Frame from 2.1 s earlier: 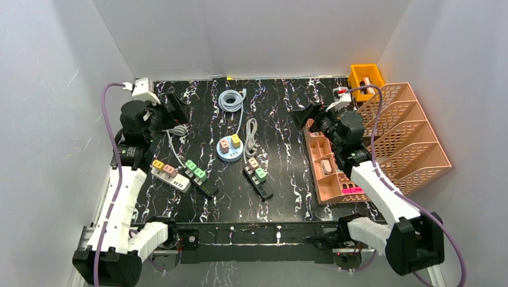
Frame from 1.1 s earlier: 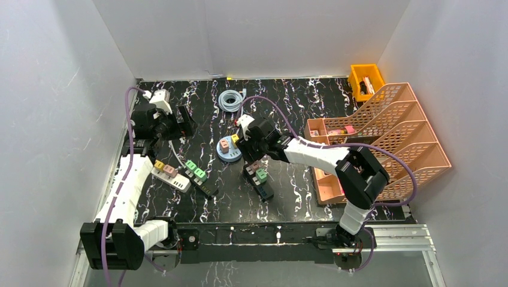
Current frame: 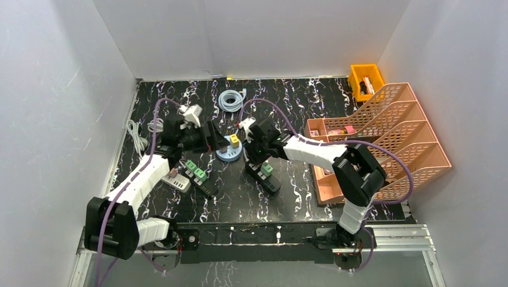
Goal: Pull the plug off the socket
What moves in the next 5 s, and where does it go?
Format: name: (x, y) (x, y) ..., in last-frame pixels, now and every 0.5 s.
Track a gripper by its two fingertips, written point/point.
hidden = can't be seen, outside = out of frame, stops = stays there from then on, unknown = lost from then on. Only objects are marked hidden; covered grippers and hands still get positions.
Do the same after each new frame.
short black power strip: (263, 178) (263, 165) (262, 154) (259, 143) (245, 136) (246, 132) (246, 132) (251, 124) (256, 116) (261, 109) (265, 108)
pink cube plug: hidden hidden hidden (274, 132) (280, 142) (277, 161) (273, 168) stops
small green plug: (267, 169) (269, 159) (271, 151) (269, 143) (253, 136) (255, 132) (255, 132) (262, 128) (271, 123) (278, 122) (273, 143)
robot's left gripper: (215, 145)/(230, 143) (246, 157)/(260, 158) (263, 160)/(266, 160) (262, 155)/(265, 155) (248, 147)/(252, 146) (248, 146)/(252, 146) (249, 146)/(253, 146) (250, 143)/(254, 143) (252, 137)/(257, 137) (253, 122)/(257, 122) (266, 111)/(276, 114)
robot's right gripper: (252, 160)/(256, 156) (252, 134)/(258, 132) (255, 127)/(261, 126) (270, 126)/(274, 126) (277, 142)/(282, 142) (265, 149)/(277, 150) (258, 130)/(269, 129) (251, 128)/(254, 128) (254, 123)/(259, 122) (266, 127)/(271, 126) (267, 145)/(272, 145)

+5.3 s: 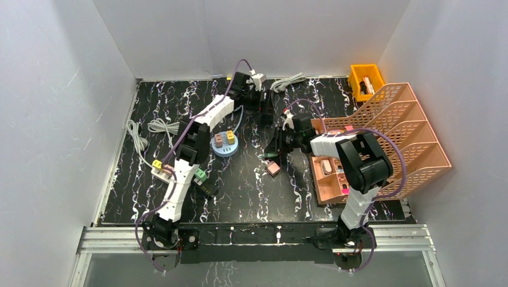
small green plug: (271, 154) (260, 150) stops
round blue socket: (225, 145) (225, 145) (225, 145) (227, 145) (229, 146) (231, 141) (232, 135) (232, 133) (233, 131) (237, 128) (242, 129)
pink cube plug: (218, 140) (218, 140) (218, 140) (221, 140) (224, 140) (227, 137) (228, 130) (229, 128) (230, 126) (235, 124) (240, 124)
robot's left gripper: (261, 109)/(274, 112) (213, 85)/(232, 87) (184, 104)/(201, 98) (188, 103)/(204, 97) (191, 105)/(206, 99) (194, 110)/(208, 103) (219, 124)/(231, 118) (225, 126)/(234, 120) (229, 127)/(233, 122) (230, 124)/(231, 122) (235, 120)/(237, 118)
robot's right gripper: (265, 150)/(269, 151) (243, 138)/(256, 135) (222, 129)/(232, 124) (223, 134)/(232, 129) (226, 137)/(237, 132) (232, 138)/(238, 135) (234, 134)/(240, 131) (234, 124)/(239, 121) (235, 121)/(241, 119) (235, 121)/(241, 119) (244, 118)/(250, 115)

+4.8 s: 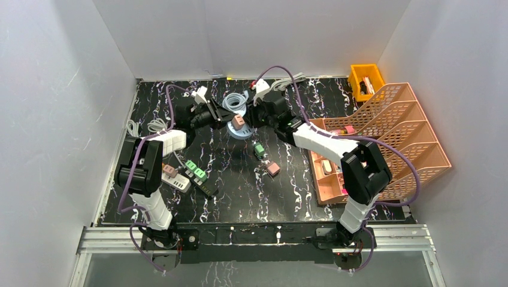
round blue socket: (240, 127) (243, 130) (244, 132) (237, 130) (222, 124) (215, 120) (213, 123) (205, 118) (207, 117) stops
yellow cube plug: hidden hidden hidden hidden (248, 115) (250, 114) (240, 135) (228, 142) (226, 145) (231, 153) (232, 154)
pink cube plug: (238, 122) (241, 126) (242, 127) (236, 126) (224, 122) (218, 120) (214, 124) (208, 118) (210, 117) stops
coiled light blue cable: (235, 103) (236, 105) (237, 106) (237, 105) (233, 100) (228, 97) (229, 103) (222, 96) stops
robot's left gripper: (236, 118)/(237, 116) (237, 122)/(239, 120) (239, 122)/(241, 120) (237, 122)/(239, 120) (212, 119)/(216, 117) (213, 107)/(216, 107) (212, 110)/(215, 111) (201, 107)/(205, 107) (203, 106)/(207, 106) (206, 107)/(209, 107) (208, 107)/(211, 107)
robot's right gripper: (244, 117)/(249, 114) (248, 120)/(253, 118) (249, 122)/(255, 120) (247, 122)/(252, 120) (245, 106)/(250, 103) (247, 117)/(251, 114) (233, 141)/(237, 138) (221, 142)/(226, 140) (219, 150)/(228, 146) (220, 145)/(234, 137) (220, 127)/(233, 122)

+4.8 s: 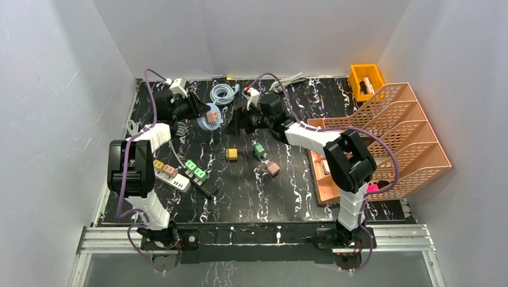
round blue socket: (210, 117) (210, 117) (211, 117) (212, 117) (217, 120) (226, 120) (217, 120) (213, 116) (224, 116) stops
pink cube plug: (212, 117) (214, 117) (214, 116) (215, 116) hidden (230, 123) (235, 121) (251, 133) hidden hidden (286, 160)
robot's left gripper: (206, 107)/(209, 107) (209, 107)/(212, 107) (212, 106)/(215, 106) (211, 106)/(214, 106) (215, 110)/(218, 109) (223, 111)/(226, 111) (210, 113)/(214, 112) (210, 107)/(213, 106) (223, 102)/(226, 101) (213, 112)/(229, 110) (204, 102)/(222, 100)
robot's right gripper: (223, 131)/(235, 126) (216, 123)/(229, 117) (205, 119)/(218, 111) (209, 117)/(213, 115) (217, 122)/(222, 118) (225, 123)/(229, 120) (233, 118)/(239, 114) (251, 138)/(256, 136) (282, 151)/(288, 151) stops

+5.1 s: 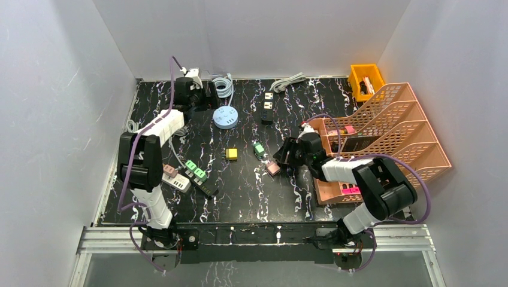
robot's left gripper: (202, 102)/(221, 101) (199, 98)/(219, 96) (192, 94)/(213, 92) (183, 92)/(205, 90) (174, 95)/(196, 92) stops
robot's right gripper: (275, 156)/(286, 158) (283, 143)/(301, 146) (270, 133)/(270, 133) (242, 136)/(242, 136) (206, 152)/(221, 139) (196, 167)/(207, 151) (191, 171)/(199, 156) (189, 174)/(196, 161) (189, 174)/(194, 165) (186, 168)/(189, 163) (203, 159)/(207, 155)

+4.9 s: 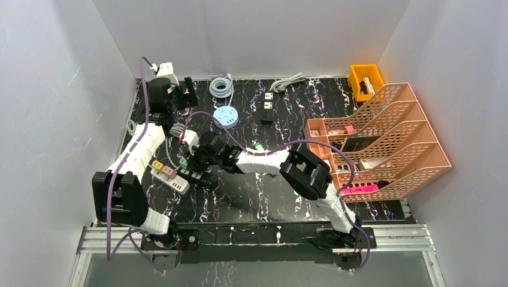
long black power strip: (198, 178) (226, 145) (228, 128) (226, 117) (225, 112) (221, 108) (221, 108) (216, 111) (210, 113) (207, 113) (205, 113)
long green plug adapter: (190, 166) (223, 131) (230, 114) (229, 102) (227, 98) (225, 96) (229, 90) (250, 110) (270, 136) (268, 141) (267, 145)
robot's left gripper: (173, 97)/(195, 94) (179, 95)/(200, 93) (203, 98)/(217, 102) (208, 101)/(220, 103) (215, 104)/(224, 105) (218, 102)/(220, 101) (217, 104)/(219, 103) (212, 106)/(214, 105) (208, 106)/(210, 105) (207, 106)/(209, 105) (204, 108)/(207, 106)
robot's right gripper: (188, 166)/(191, 161) (220, 127)/(224, 124) (226, 112)/(231, 109) (226, 98)/(231, 97) (224, 93)/(229, 92) (222, 95)/(227, 93) (226, 89)/(231, 87) (232, 89)/(236, 87) (273, 124)/(277, 124) (267, 140)/(271, 140) (260, 140)/(268, 142)

